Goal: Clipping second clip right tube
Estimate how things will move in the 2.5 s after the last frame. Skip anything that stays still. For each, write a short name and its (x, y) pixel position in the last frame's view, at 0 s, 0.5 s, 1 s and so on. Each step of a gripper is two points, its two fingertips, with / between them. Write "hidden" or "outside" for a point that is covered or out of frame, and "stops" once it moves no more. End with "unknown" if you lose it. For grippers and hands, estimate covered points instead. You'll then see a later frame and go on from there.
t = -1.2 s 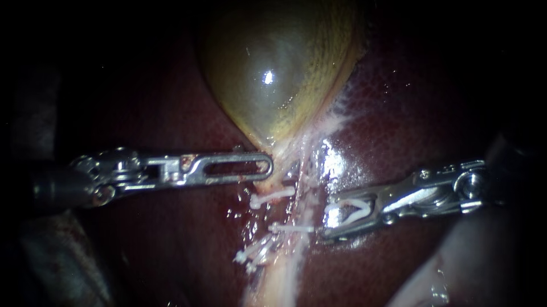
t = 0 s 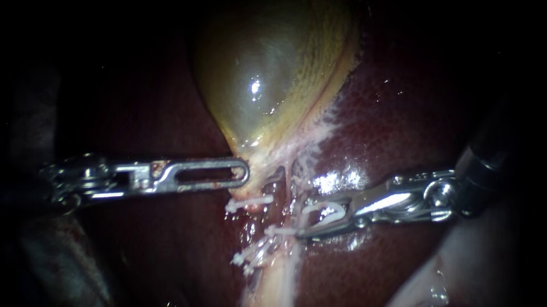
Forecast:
white surgical clip: (324, 216) (312, 216) (300, 215) (287, 215) (283, 217) (281, 218)
right gripper: (304, 206)/(296, 236) (292, 207)/(286, 237) (281, 205)/(274, 232) (270, 208)/(261, 230) (266, 212)/(258, 230) (263, 215)/(257, 227)

